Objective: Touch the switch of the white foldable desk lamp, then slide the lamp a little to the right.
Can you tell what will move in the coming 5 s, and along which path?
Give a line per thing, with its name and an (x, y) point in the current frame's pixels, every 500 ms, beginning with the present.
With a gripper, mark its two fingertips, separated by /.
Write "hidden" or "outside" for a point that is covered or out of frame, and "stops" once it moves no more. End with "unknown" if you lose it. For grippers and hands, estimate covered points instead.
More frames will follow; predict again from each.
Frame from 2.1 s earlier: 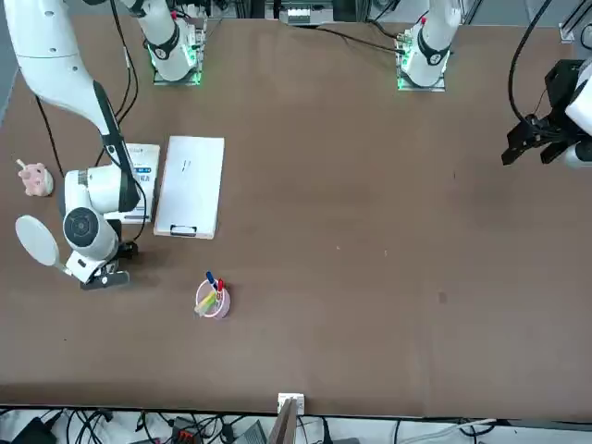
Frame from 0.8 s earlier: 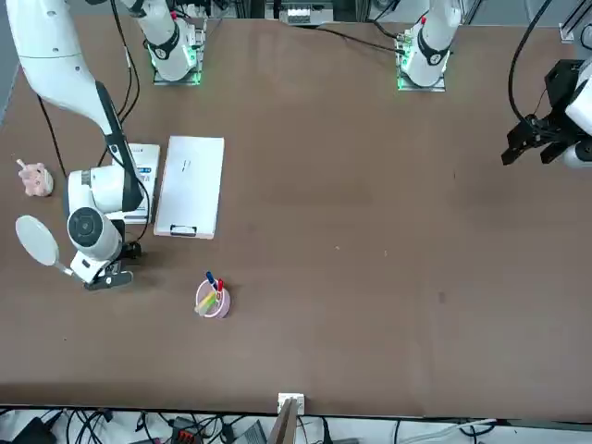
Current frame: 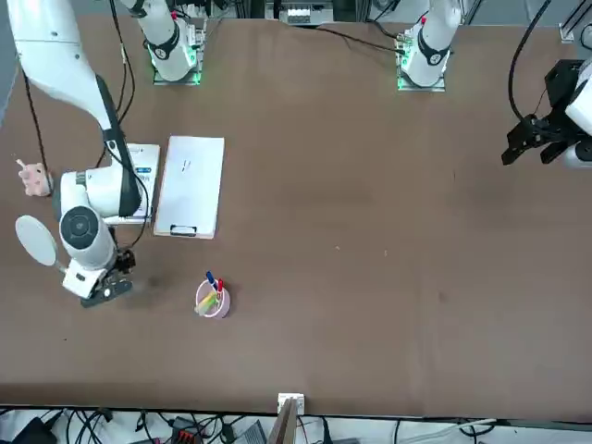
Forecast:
white foldable desk lamp: (67, 253) (67, 253) (67, 253) (67, 253) (67, 253) (65, 248) (65, 246) (56, 233) (44, 216) (48, 212) (52, 214)
left gripper: (110, 264)/(99, 268) (107, 259)/(85, 272) (104, 253)/(81, 275) (98, 248)/(81, 275) (96, 248)/(83, 275) (93, 253)/(85, 272) (92, 257)/(86, 270) (80, 250)/(73, 261) (64, 240)/(54, 250) (62, 237)/(52, 247) (68, 235)/(54, 248)

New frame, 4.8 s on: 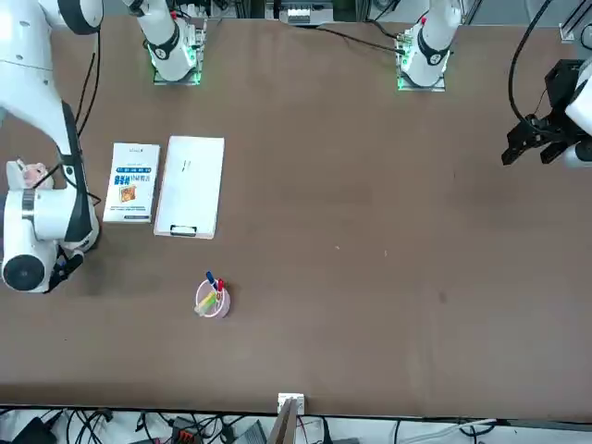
left gripper: (66, 236)/(56, 246) (69, 234)/(53, 250) (75, 236)/(52, 255) (84, 242)/(56, 263) (92, 204)/(59, 227) (101, 147)/(63, 158) (101, 92)/(60, 96) (91, 80)/(49, 81) (85, 114)/(45, 111) (92, 125)/(51, 121) (91, 140)/(51, 135)

